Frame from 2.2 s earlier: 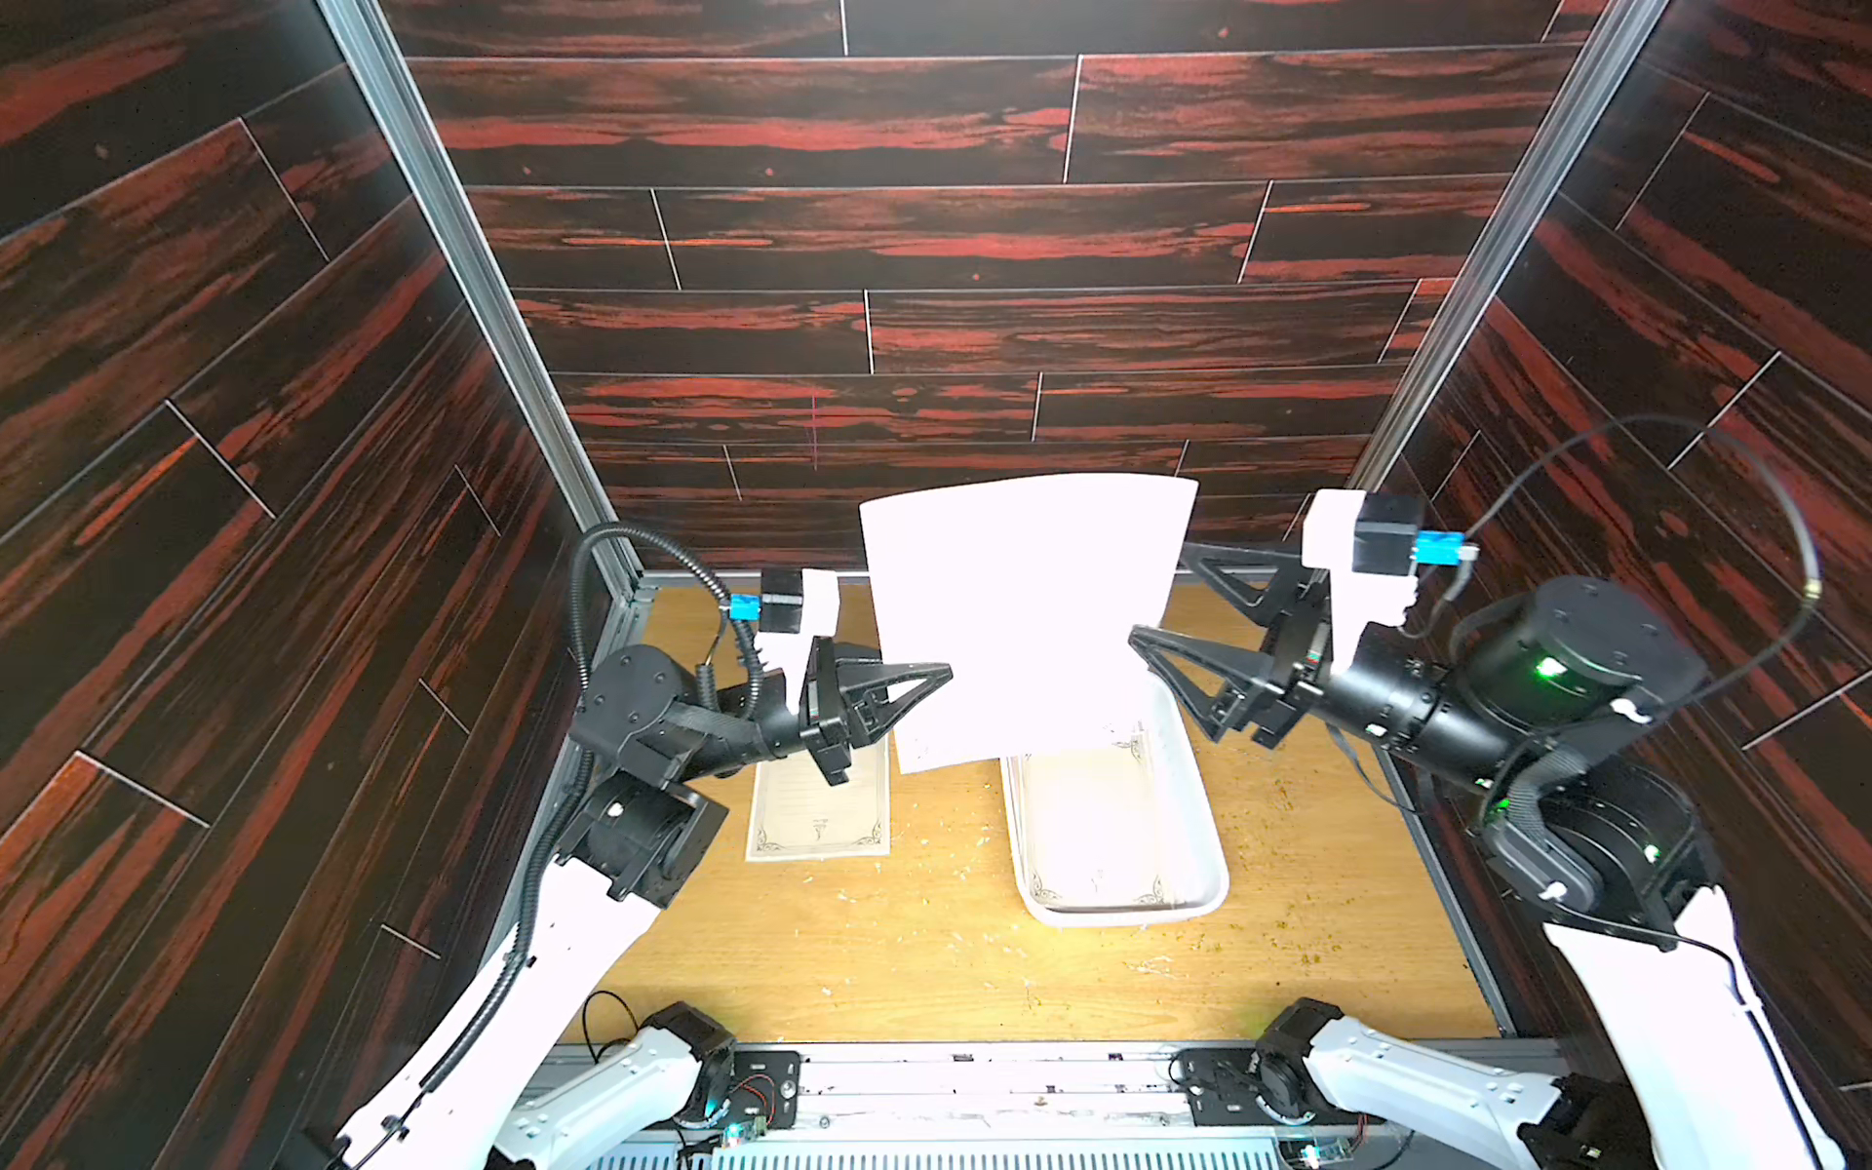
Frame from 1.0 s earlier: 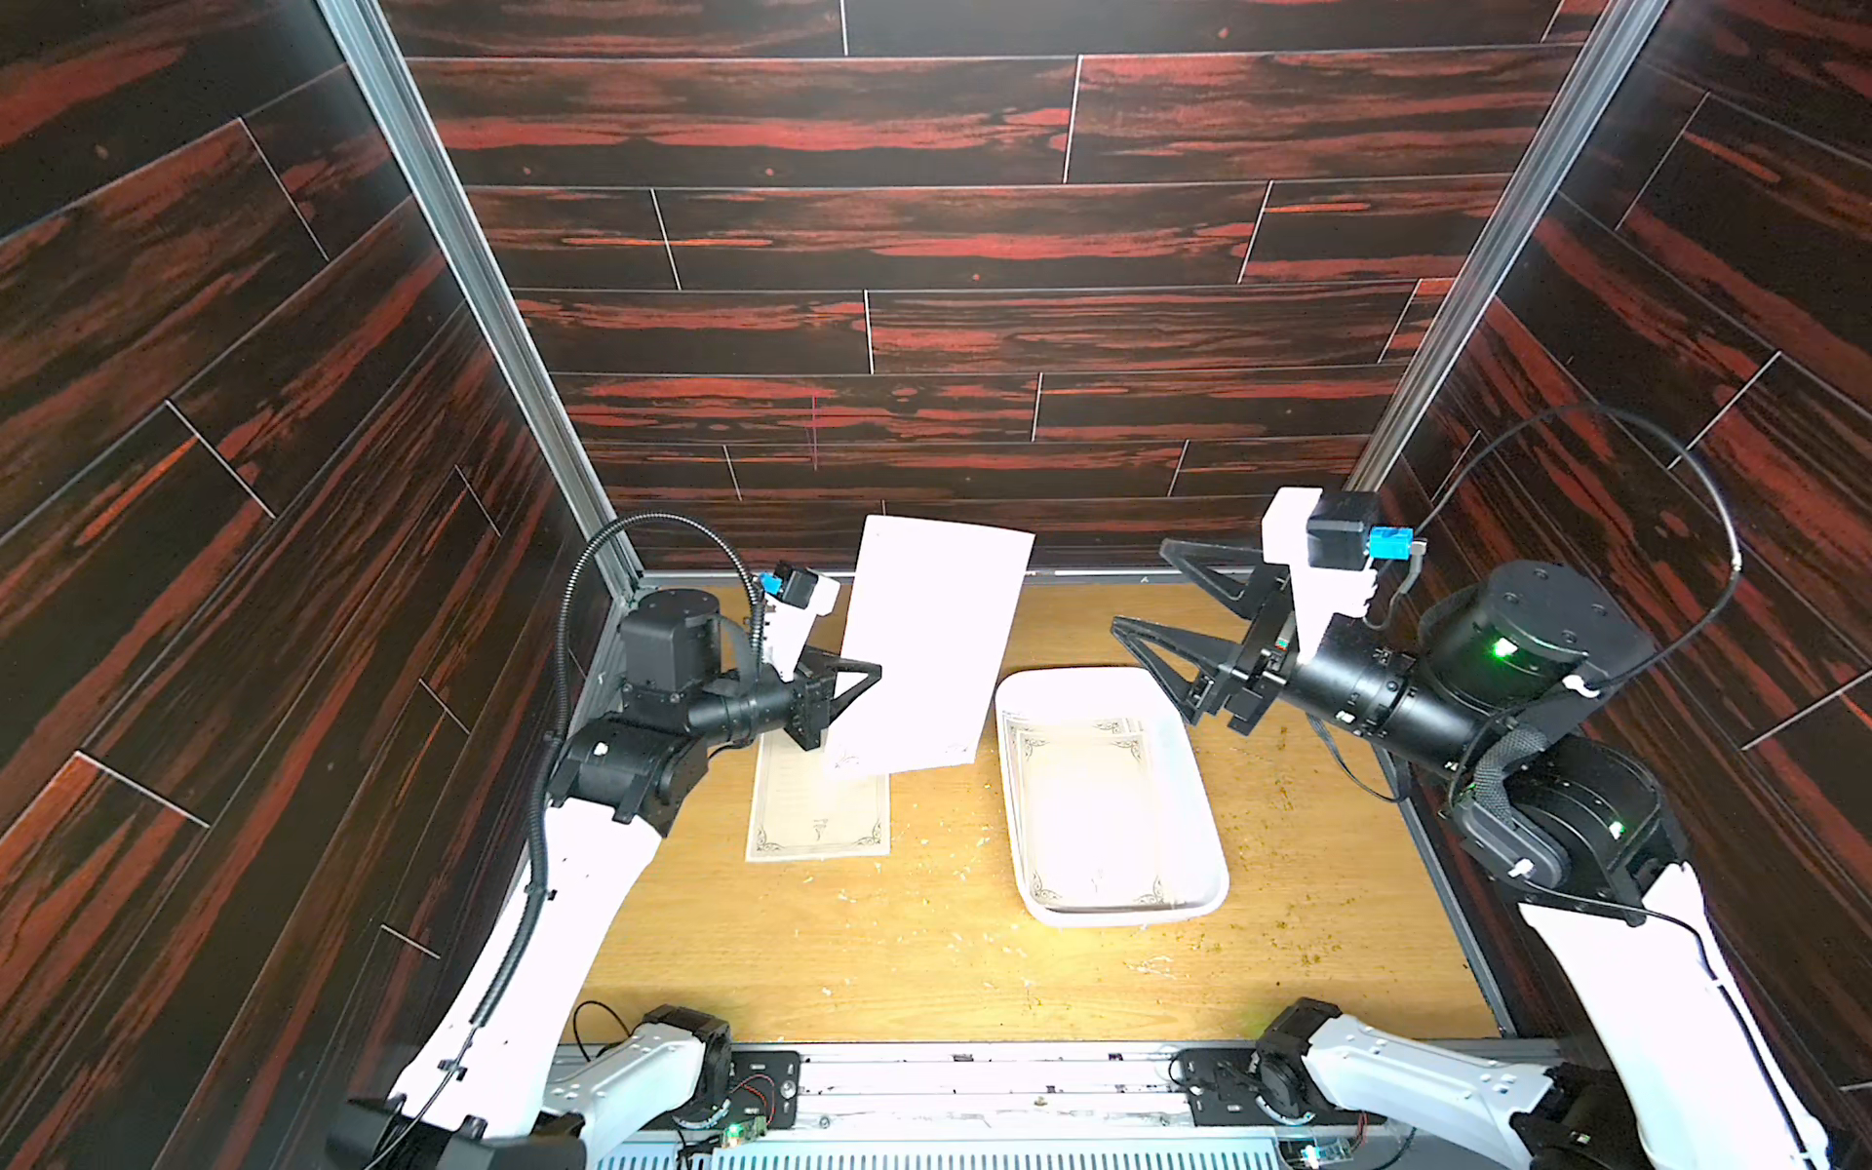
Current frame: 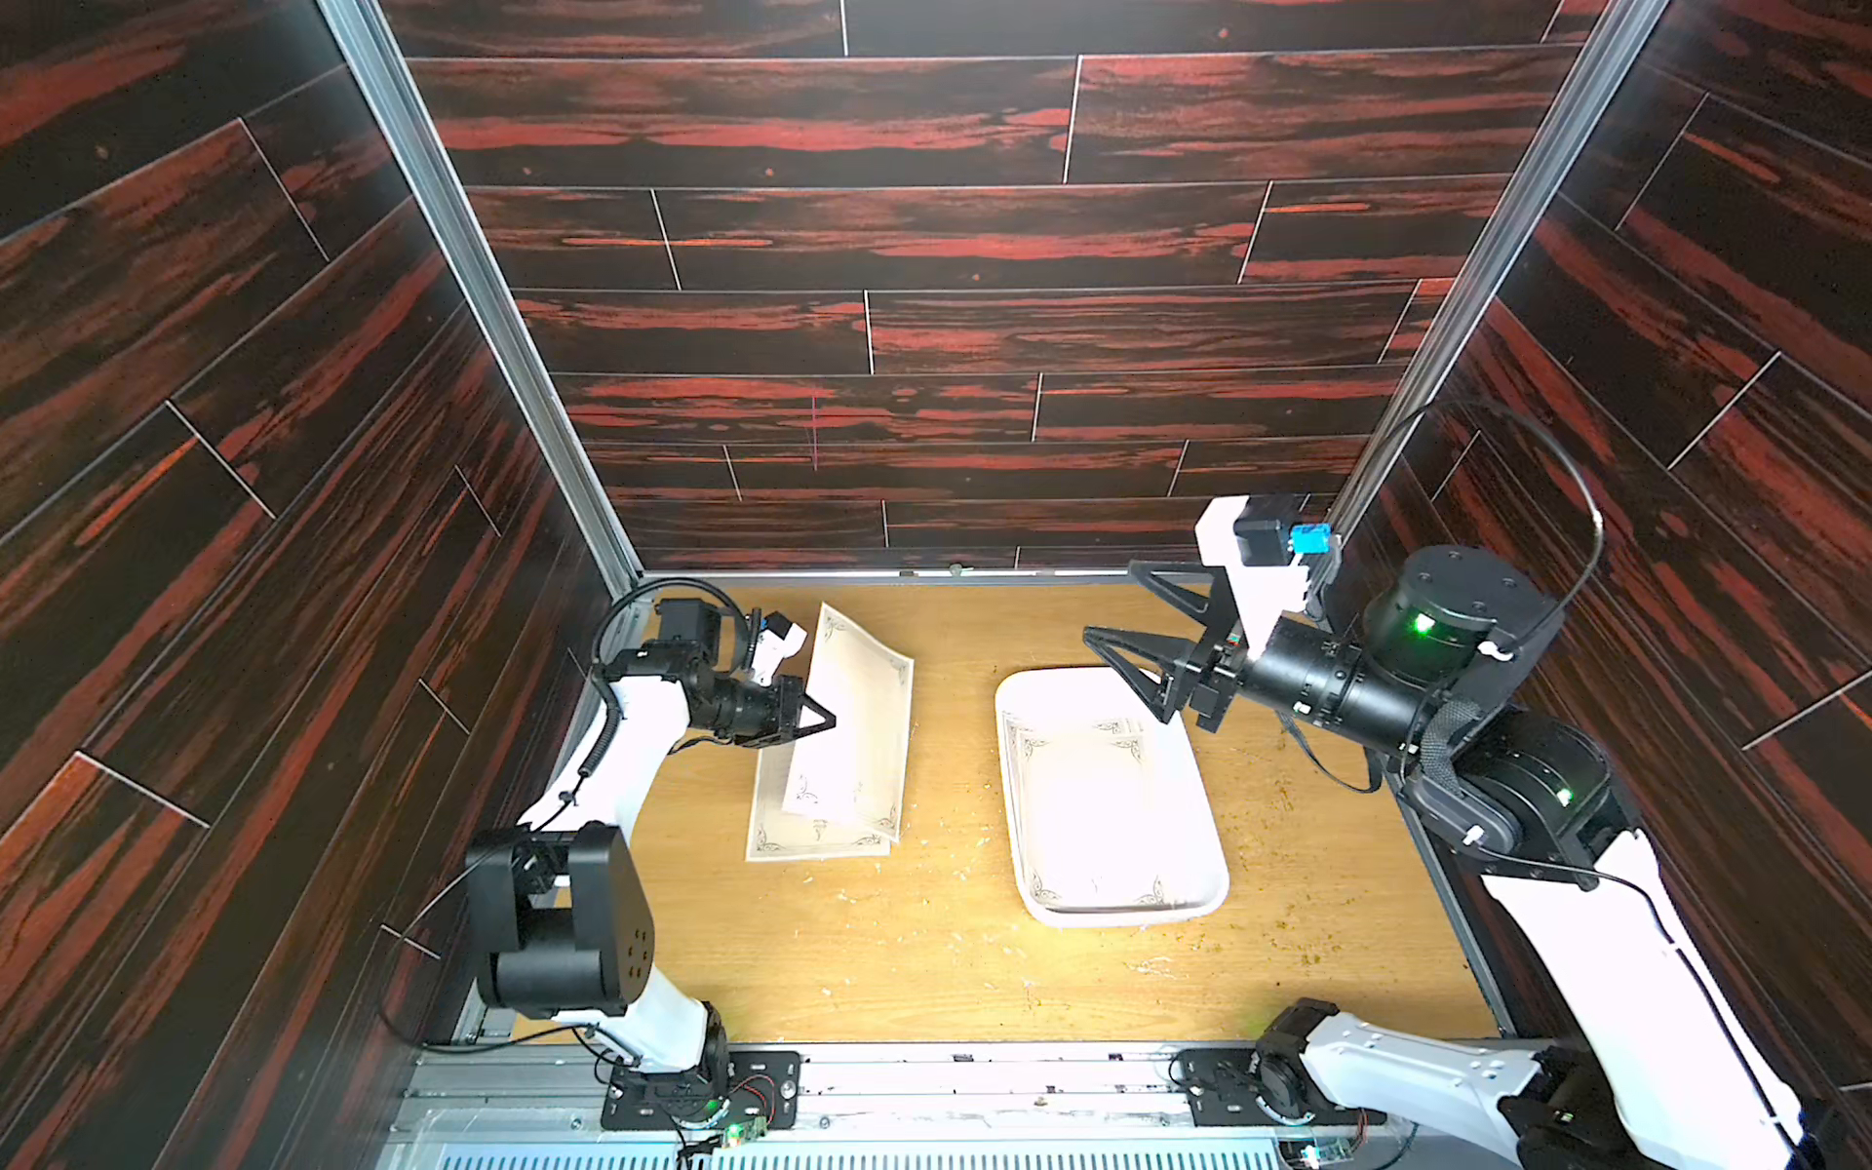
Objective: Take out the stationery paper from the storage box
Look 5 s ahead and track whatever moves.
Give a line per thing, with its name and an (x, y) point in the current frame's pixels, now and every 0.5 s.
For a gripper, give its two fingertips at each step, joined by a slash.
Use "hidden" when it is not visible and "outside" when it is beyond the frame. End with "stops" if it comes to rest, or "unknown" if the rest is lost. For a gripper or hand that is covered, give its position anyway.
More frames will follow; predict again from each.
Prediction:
cream stationery paper: (848, 728) (833, 744) (828, 760) (826, 763) (822, 768) stops
robot's left gripper: (833, 717)/(834, 717) (818, 730)/(818, 730) (810, 746)/(810, 746) (807, 741)/(807, 741) (797, 753)/(798, 752) (788, 758)/(789, 757) (765, 773)/(784, 763) (734, 780)/(765, 768) (692, 690)/(732, 680) (793, 684)/(837, 686) (899, 732)/(938, 731)
robot's right gripper: (1089, 629)/(1131, 570) (1088, 632)/(1129, 576) (1077, 639)/(1118, 586) (1075, 643)/(1115, 592) (1073, 648)/(1112, 599) (1072, 650)/(1111, 601) (1070, 653)/(1108, 604) (1073, 658)/(1110, 611) (1123, 646)/(1181, 622) (1191, 675)/(1248, 680) (1157, 717)/(1200, 724)

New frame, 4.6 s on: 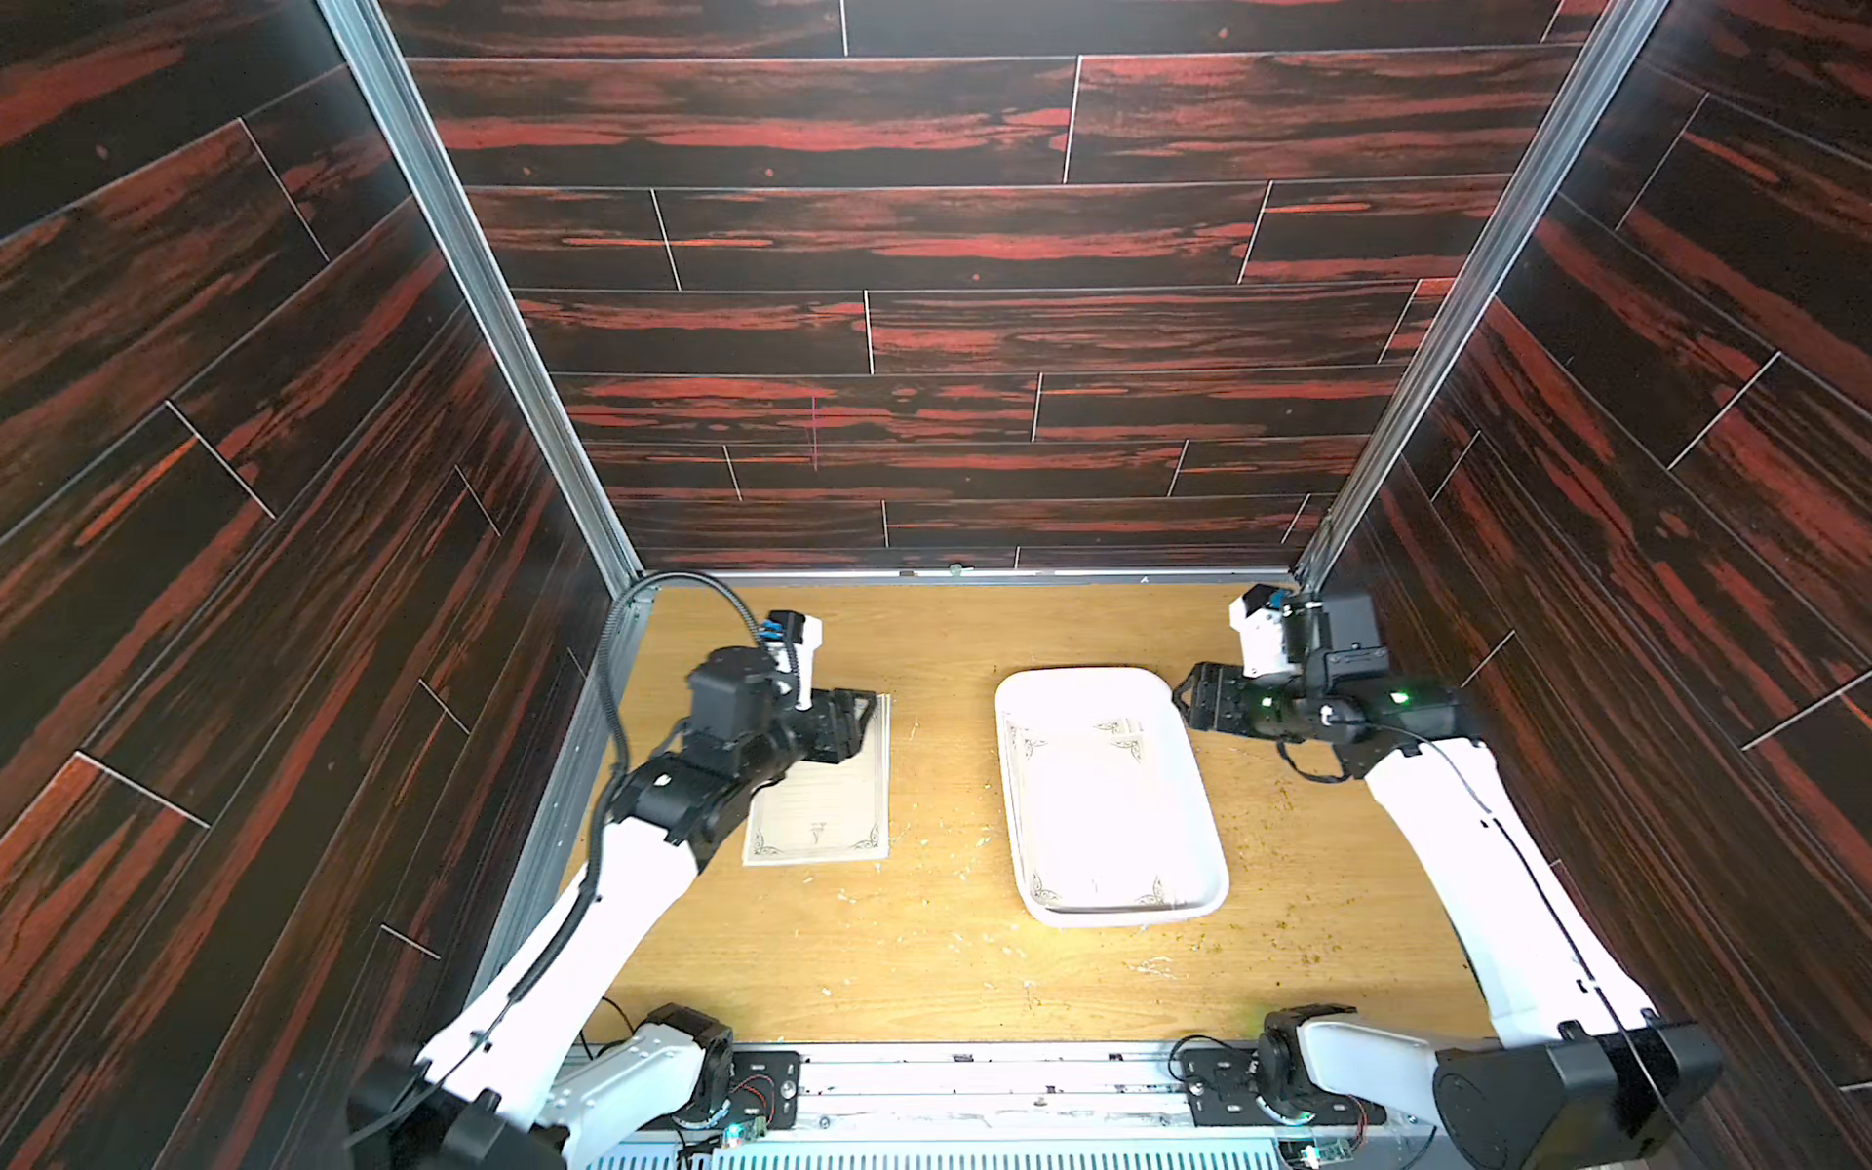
robot's left gripper: (826, 691)/(868, 693) (910, 737)/(947, 734) (970, 752)/(1004, 746) (981, 758)/(1011, 752) (989, 767)/(1009, 763) stops
robot's right gripper: (1179, 692)/(1232, 698) (1154, 725)/(1194, 733) (1146, 746)/(1186, 755) (1135, 759)/(1173, 767) (1126, 767)/(1164, 773) (1121, 770)/(1161, 776) stops

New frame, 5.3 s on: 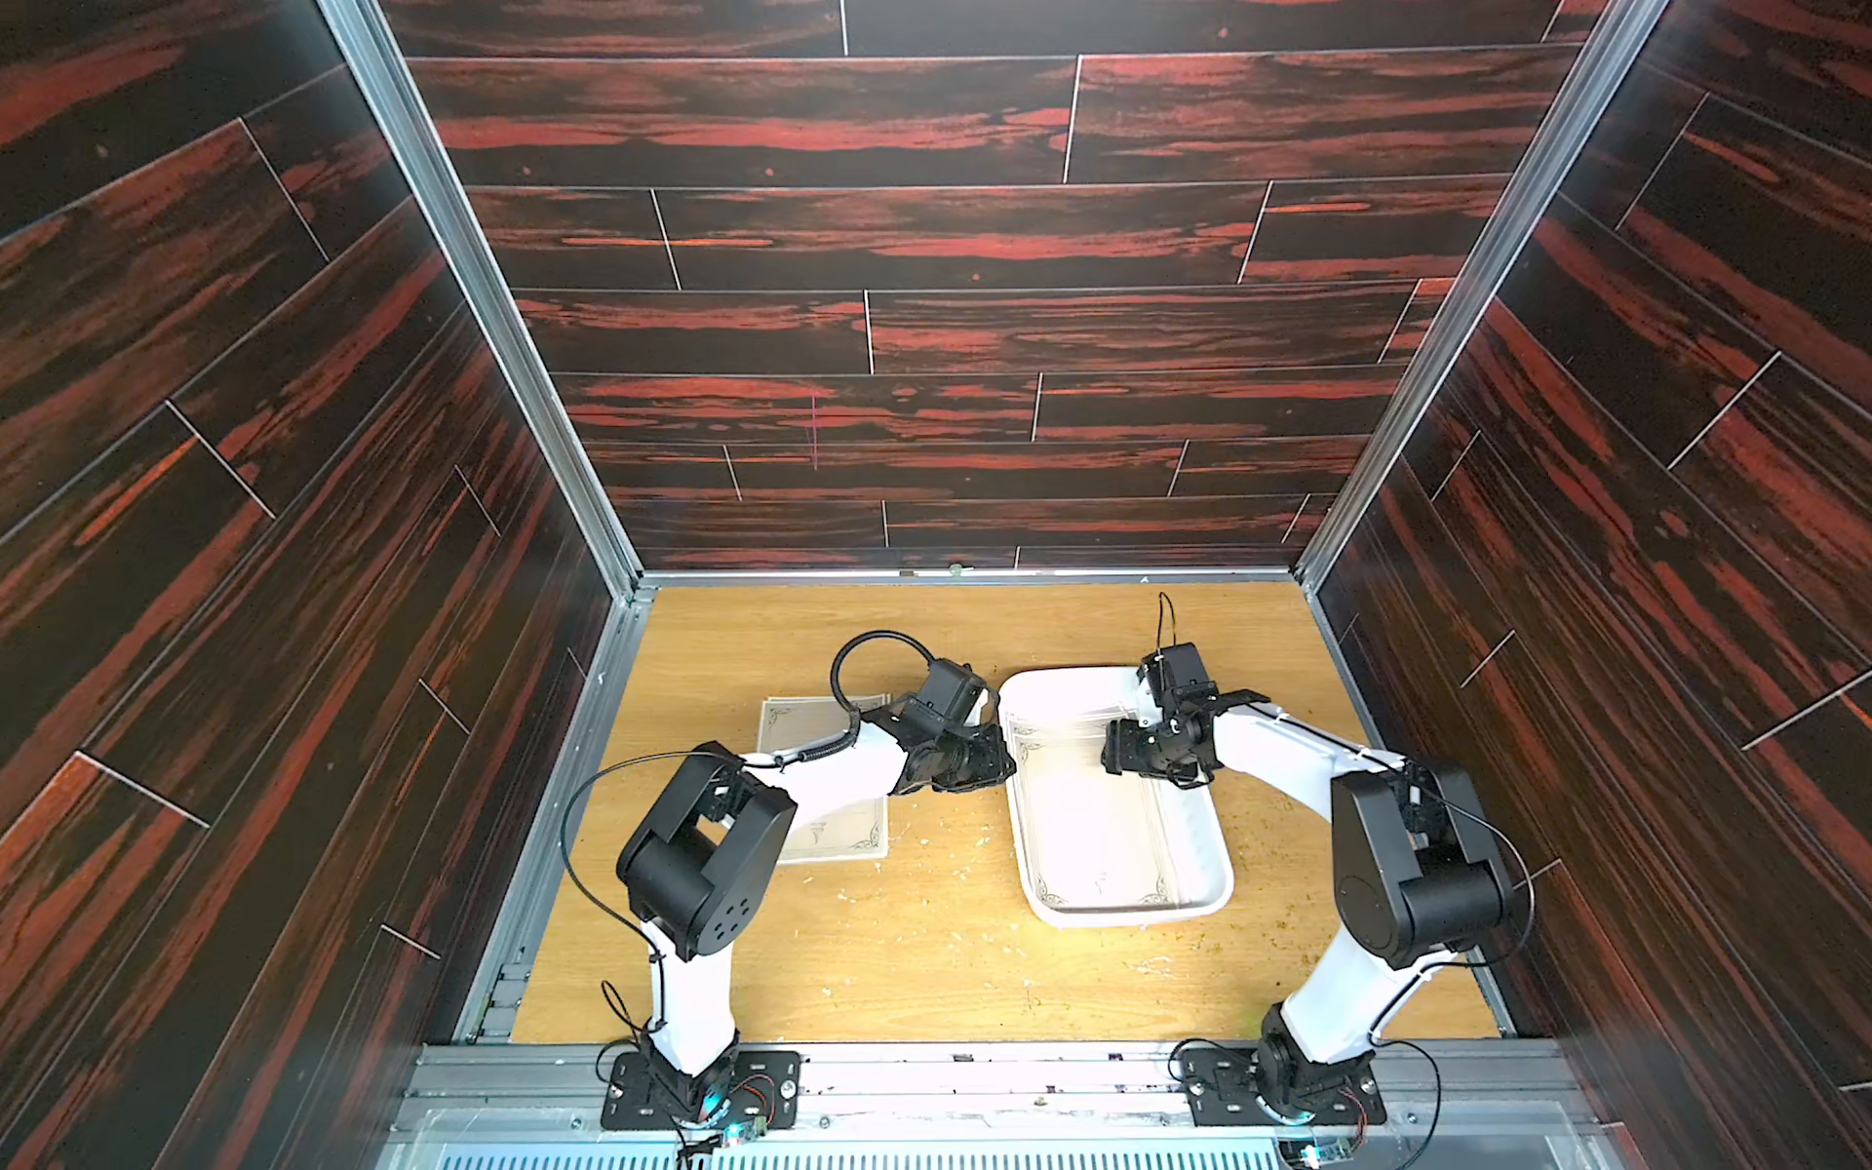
cream stationery paper: (1088, 810) (1085, 810) (1082, 810) (1079, 810) (1075, 810) (1073, 808) (1079, 804) (1103, 762) (1123, 702) (1135, 643) (1080, 693)
robot's left gripper: (1000, 766)/(1013, 763) (1001, 766)/(1013, 763) (1001, 766)/(1014, 763) (1000, 767)/(1014, 763) (1001, 767)/(1014, 763) (1001, 767)/(1013, 764) (1000, 768)/(1015, 763) (983, 713)/(1013, 712) (937, 659)/(975, 673) (935, 660)/(983, 720) (985, 688)/(999, 744)
robot's right gripper: (1105, 756)/(1149, 761) (1099, 753)/(1132, 757) (1104, 761)/(1133, 767) (1107, 767)/(1134, 775) (1102, 773)/(1128, 783) (1096, 768)/(1110, 775) (1108, 784)/(1111, 785) (1149, 724)/(1149, 724) (1138, 662)/(1138, 662) (1206, 657)/(1206, 657) (1200, 690)/(1200, 690)

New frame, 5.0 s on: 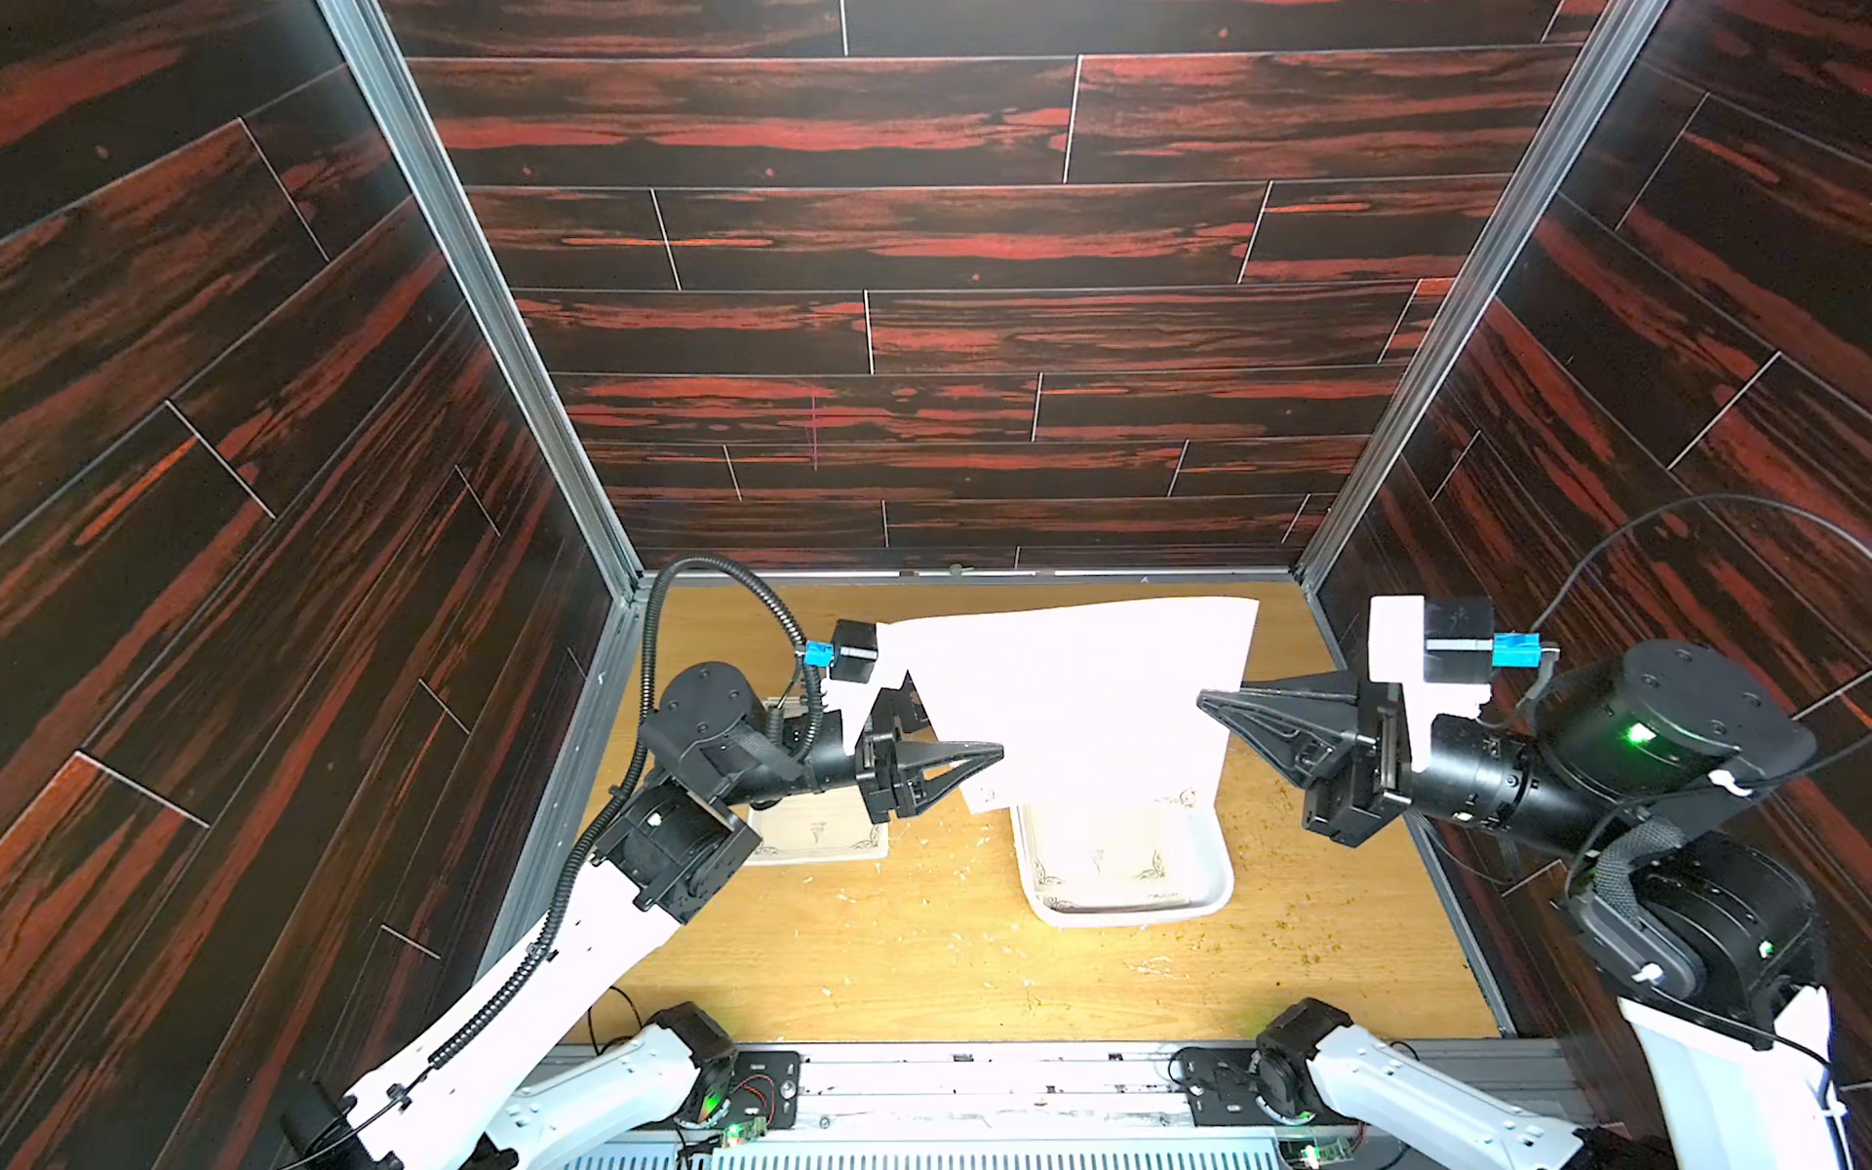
cream stationery paper: (1076, 696) (1056, 691) (1029, 672) (970, 653) (910, 660) (868, 684) (841, 725) (828, 749) (824, 759) (821, 768) (819, 776)
robot's left gripper: (986, 691)/(998, 745) (988, 725)/(990, 747) (988, 724)/(988, 725) (913, 702)/(913, 702) (869, 682)/(870, 682) (843, 696)/(844, 696) (822, 717)/(823, 717) (818, 743)/(818, 743) (808, 751)/(809, 751) (791, 759)/(792, 759) (764, 770)/(785, 764)
robot's right gripper: (1200, 691)/(1200, 691) (1182, 689)/(1182, 689) (1161, 690)/(1171, 649) (1146, 654)/(1178, 586) (1148, 629)/(1191, 570) (1125, 619)/(1169, 567) (1096, 620)/(1137, 571) (1086, 624)/(1127, 579) stops

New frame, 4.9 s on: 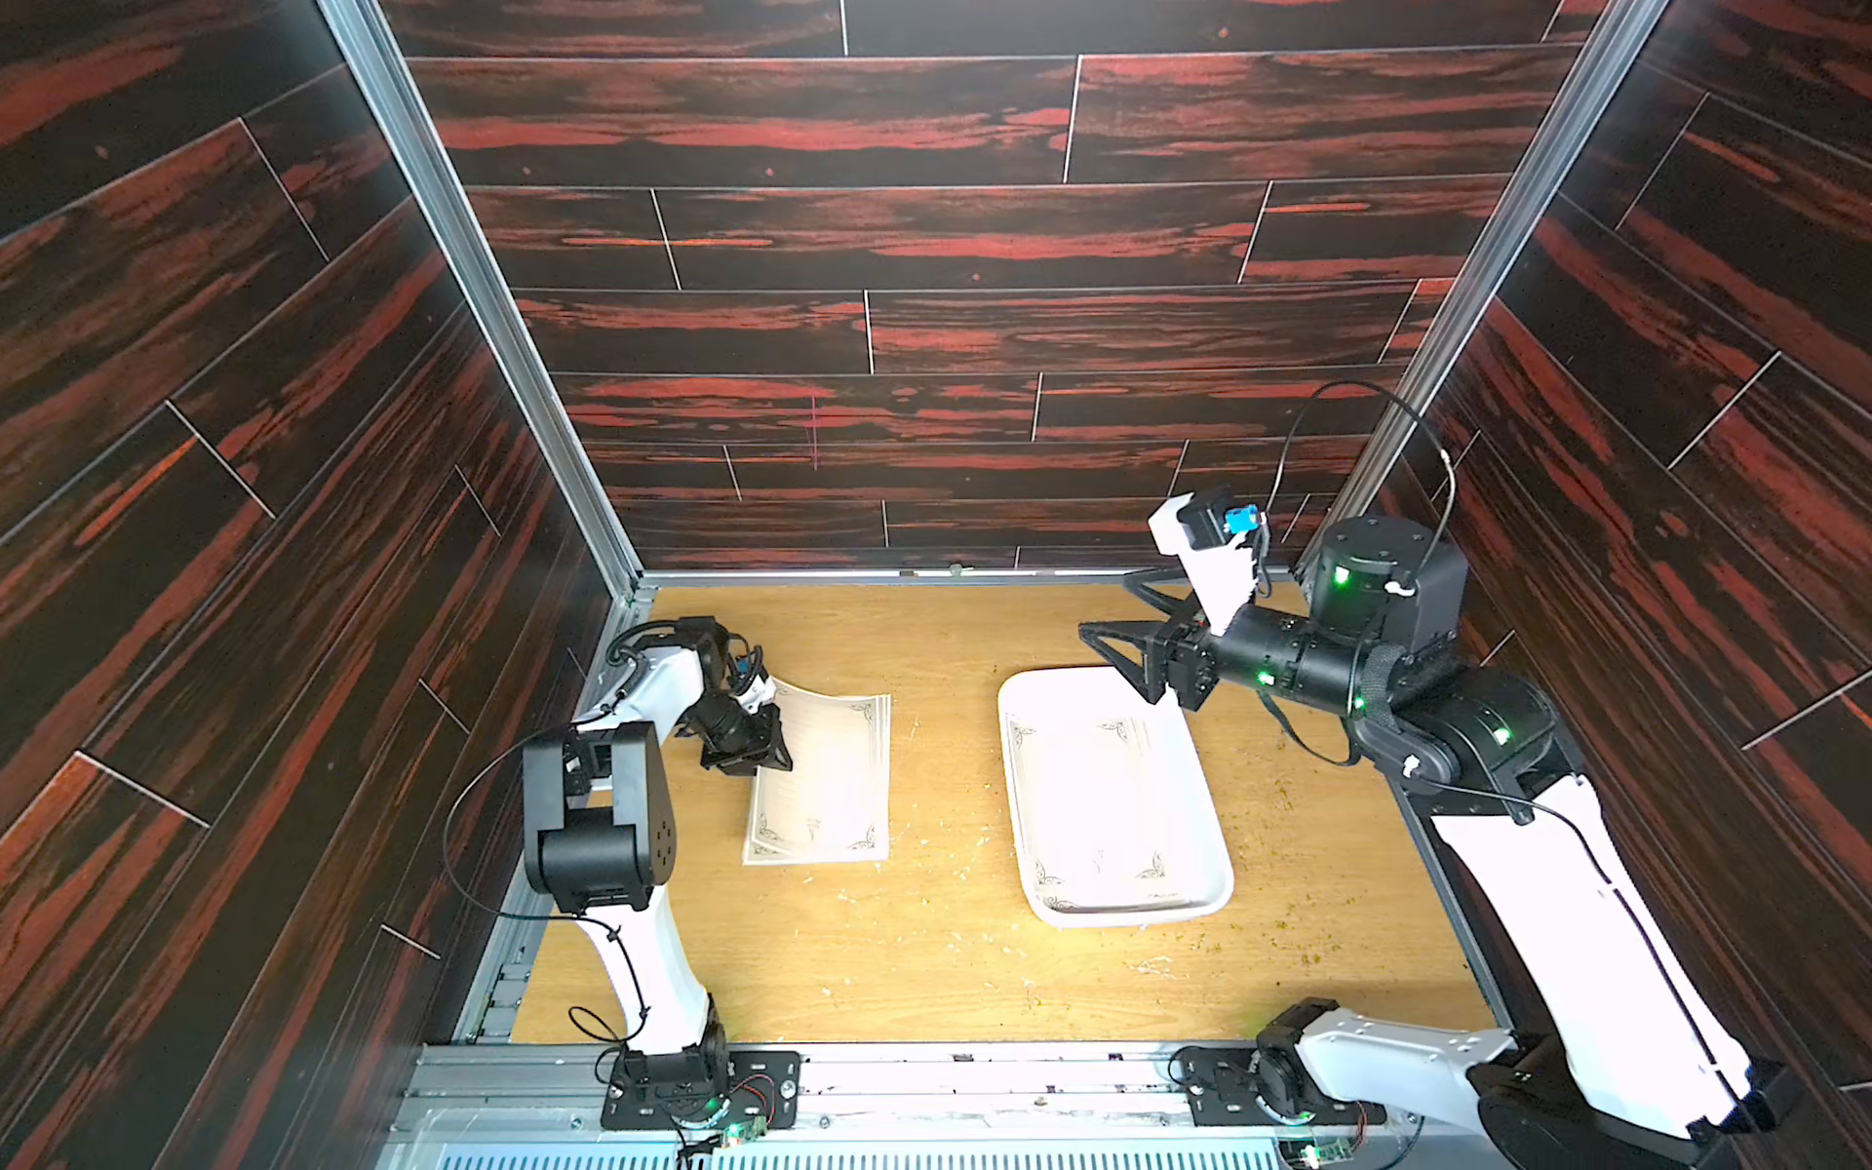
robot's left gripper: (775, 767)/(791, 762) (732, 780)/(766, 774) (668, 715)/(708, 711) (747, 638)/(794, 638) (887, 690)/(931, 690) (932, 729)/(973, 725) (954, 756)/(991, 747) (977, 770)/(1010, 761) stops
robot's right gripper: (1085, 627)/(1126, 583) (1101, 615)/(1149, 575) (1136, 622)/(1198, 605) (1196, 652)/(1252, 654) (1170, 713)/(1215, 721) (1144, 739)/(1183, 749) (1130, 756)/(1166, 765) (1128, 764)/(1162, 773) (1124, 769)/(1155, 777) stops

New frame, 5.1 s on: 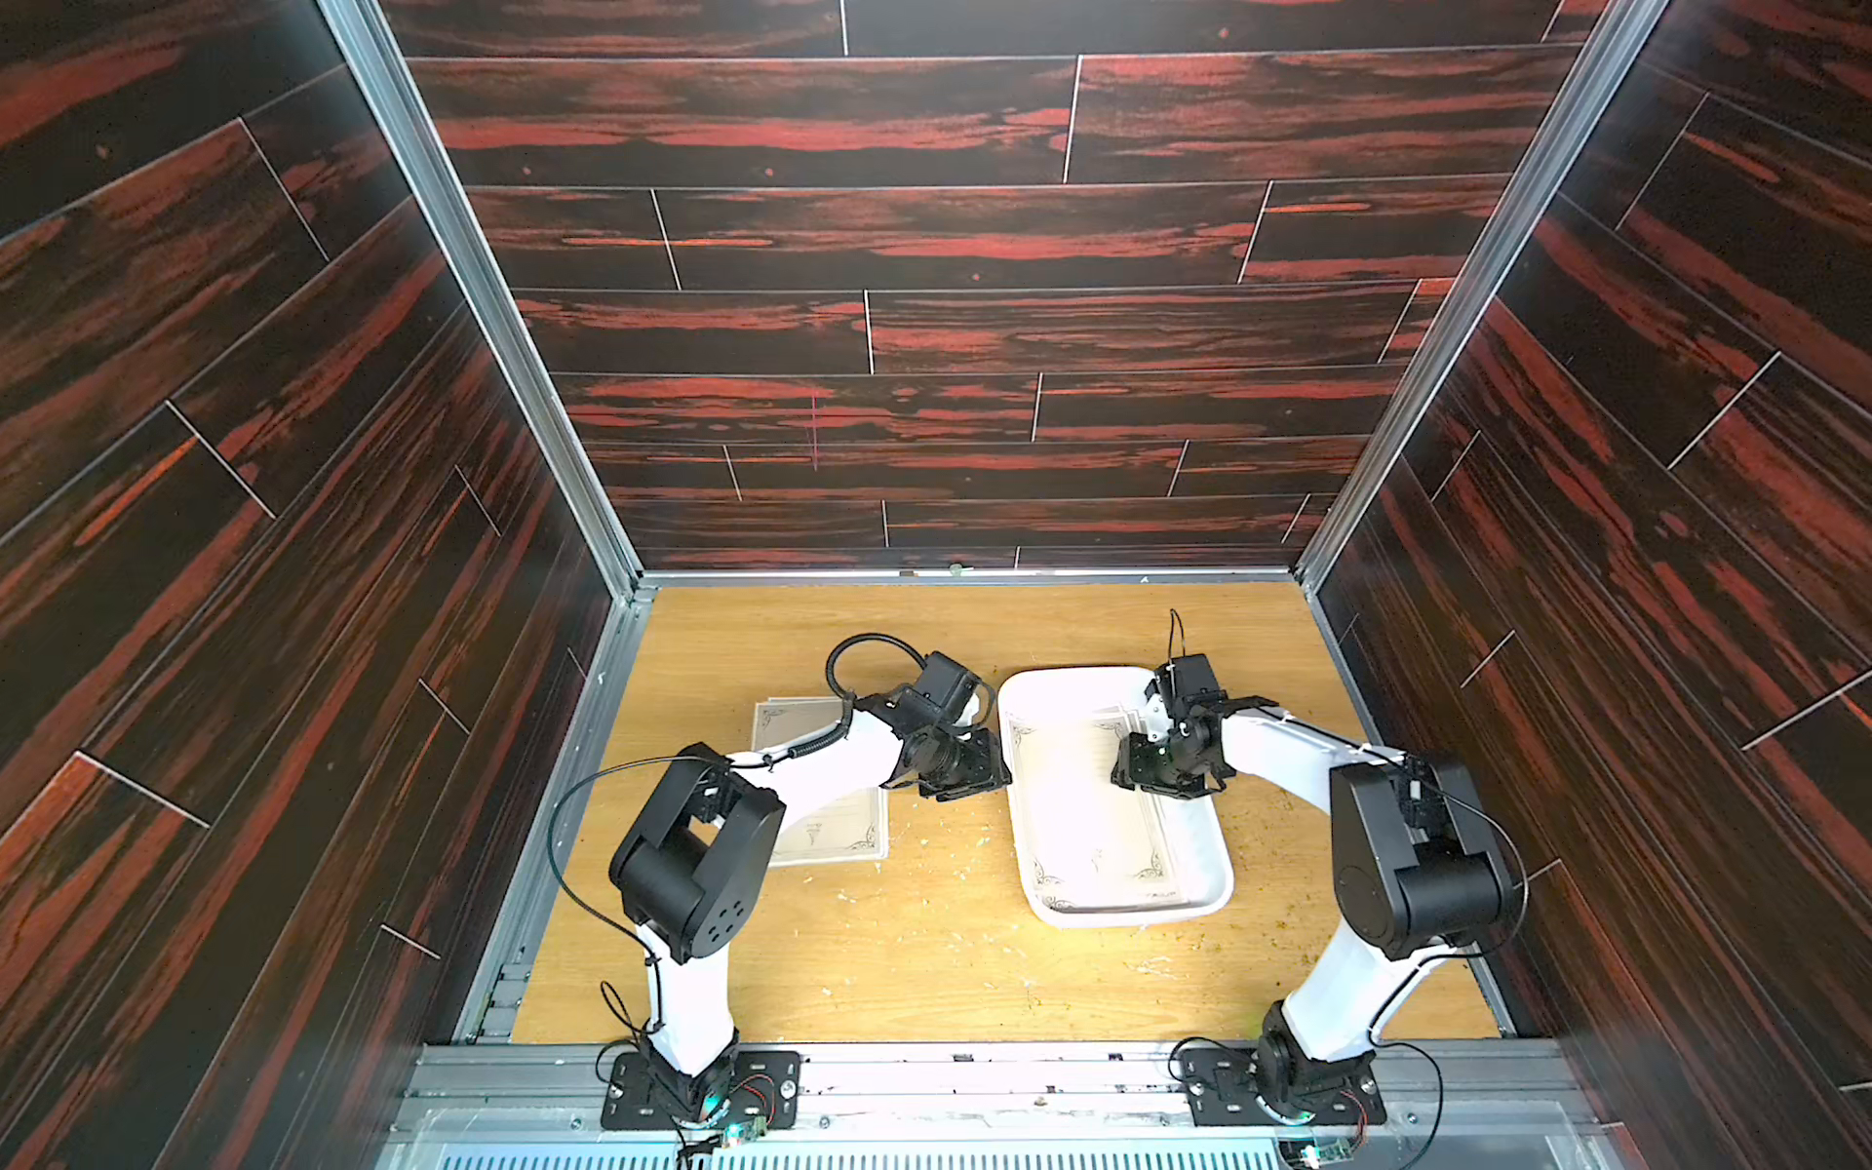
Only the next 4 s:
cream stationery paper: (1091, 804) (1088, 804) (1083, 802) (1078, 801) (1074, 801) (1095, 778) (1122, 749) (1141, 711) (1135, 629)
robot's left gripper: (981, 783)/(1010, 776) (983, 779)/(1011, 772) (984, 775)/(1013, 768) (985, 776)/(1013, 769) (984, 775)/(1013, 768) (981, 749)/(1011, 744) (972, 692)/(1004, 693) (935, 677)/(968, 682) (885, 649)/(929, 664)
robot's right gripper: (1114, 775)/(1147, 781) (1112, 778)/(1140, 783) (1120, 768)/(1135, 770) (1119, 775)/(1123, 775) (1113, 781)/(1118, 782) (1134, 765)/(1134, 765) (1162, 730)/(1162, 730) (1167, 683)/(1167, 683) (1176, 619)/(1176, 619)

